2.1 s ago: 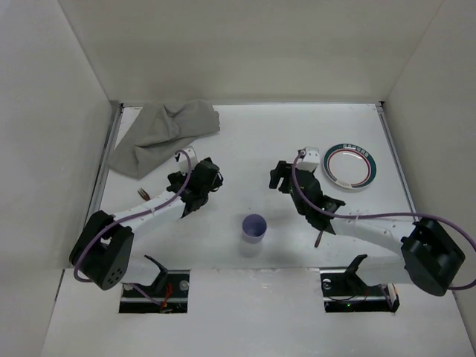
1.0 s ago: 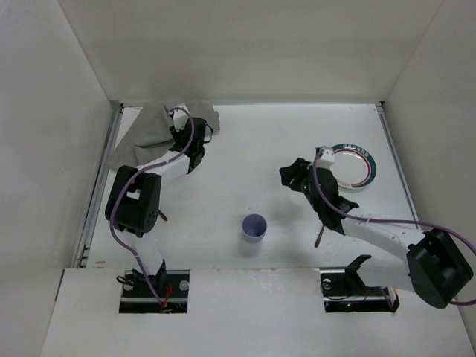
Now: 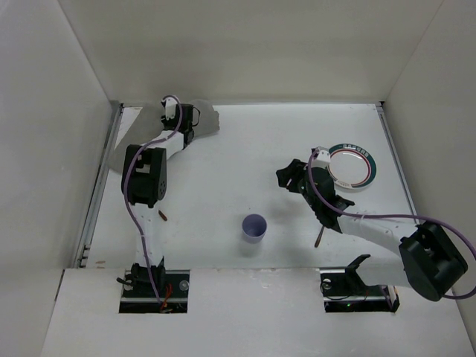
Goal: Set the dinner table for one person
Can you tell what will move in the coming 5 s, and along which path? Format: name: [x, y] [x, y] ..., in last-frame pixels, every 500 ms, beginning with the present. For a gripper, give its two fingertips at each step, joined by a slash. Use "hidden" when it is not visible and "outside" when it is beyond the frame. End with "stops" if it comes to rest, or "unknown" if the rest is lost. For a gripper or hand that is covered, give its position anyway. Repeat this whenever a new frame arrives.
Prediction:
gray cloth placemat: [160, 135] [184, 137] [211, 138] [223, 140] [230, 142] [251, 160] [251, 161] [251, 161] [251, 161] [250, 161] [242, 160]
left gripper: [173, 118]/[178, 118] [195, 121]/[199, 123] [220, 126]/[224, 128] [243, 134]/[246, 136] [267, 143]/[270, 147] [296, 173]/[298, 179] [246, 164]/[252, 178] [204, 171]/[209, 181] [193, 176]/[196, 185] [191, 184]/[193, 188] [188, 193]/[191, 197]
right gripper: [280, 186]/[277, 172] [280, 186]/[277, 172] [280, 186]/[277, 172] [285, 184]/[283, 170] [291, 181]/[291, 167] [302, 181]/[303, 168] [302, 183]/[306, 171] [302, 185]/[308, 175] [300, 187]/[305, 180] [296, 190]/[299, 187] [295, 180]/[298, 177]

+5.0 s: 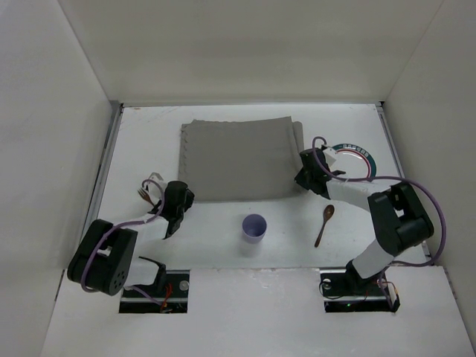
gray cloth placemat: [242, 160] [249, 166] stops
white plate with green rim: [350, 166] [350, 166] [350, 166] [350, 166] [350, 166] [350, 162] [332, 153] [260, 163] [251, 164] [246, 165] [246, 165]
left gripper: [188, 193]/[191, 197] [194, 197]/[197, 201] [181, 184]/[199, 199] [195, 182]/[208, 199] [211, 184]/[215, 200] stops
right gripper: [295, 180]/[297, 176] [305, 190]/[307, 186] [308, 186]/[313, 174] [338, 187]/[338, 177] [360, 190]/[359, 182] [360, 184]/[360, 180] [346, 175]/[346, 170] [283, 173]/[282, 169] [273, 172]/[272, 167] [270, 173]/[268, 165] [284, 180]/[279, 170]

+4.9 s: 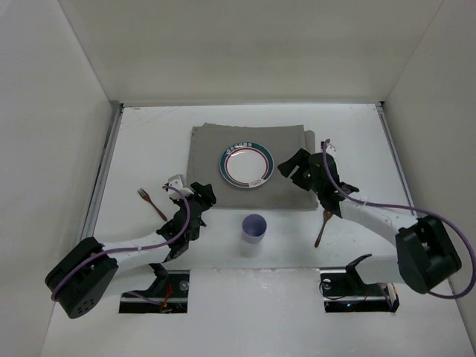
purple cup: [254, 228] [254, 228] [254, 228] [252, 217] [278, 138] [286, 140] stops
right gripper: [284, 176]/[279, 166] [285, 201]/[277, 188] [260, 227]/[257, 217] [265, 215]/[260, 209] [291, 141]/[287, 137] [297, 139]/[294, 137] [300, 137]/[297, 135] [302, 141]/[304, 129] [320, 193]/[325, 181] [316, 215]/[323, 207] [320, 217]/[325, 215]

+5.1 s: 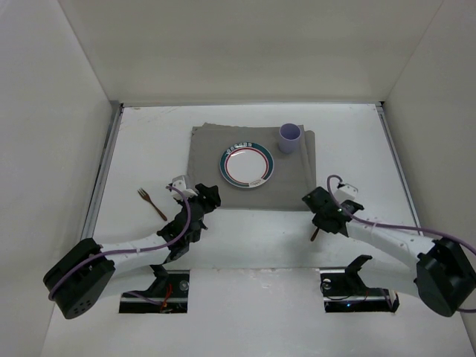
wooden spoon: [322, 221] [312, 207] [300, 193] [288, 179] stops
wooden fork: [152, 204] [152, 204] [152, 204] [152, 204] [152, 204] [152, 204] [152, 204] hidden [152, 204] [167, 195] [191, 181]
left gripper: [216, 186]/[219, 203] [216, 187]/[219, 203] [216, 187]/[219, 204] [216, 188]/[219, 204] [216, 189]/[220, 204] [205, 185]/[210, 198] [185, 183]/[191, 193] [154, 196]/[161, 202] [149, 202]/[156, 200] [165, 192]/[169, 191] [189, 176]/[194, 175]
right gripper: [321, 216]/[326, 216] [311, 202]/[315, 201] [298, 186]/[302, 186] [285, 171]/[289, 171] [282, 173]/[291, 173] [286, 183]/[291, 175] [291, 194]/[289, 177] [286, 195]/[285, 178] [286, 195]/[283, 178] [286, 193]/[284, 176] [287, 191]/[286, 174]

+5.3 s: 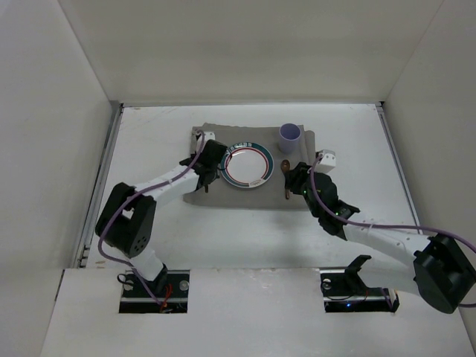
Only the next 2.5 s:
left gripper: [205, 165]/[209, 165] [206, 166]/[210, 166] [207, 167]/[212, 167] [205, 164]/[216, 167] [195, 153]/[216, 160] [201, 155]/[212, 178]

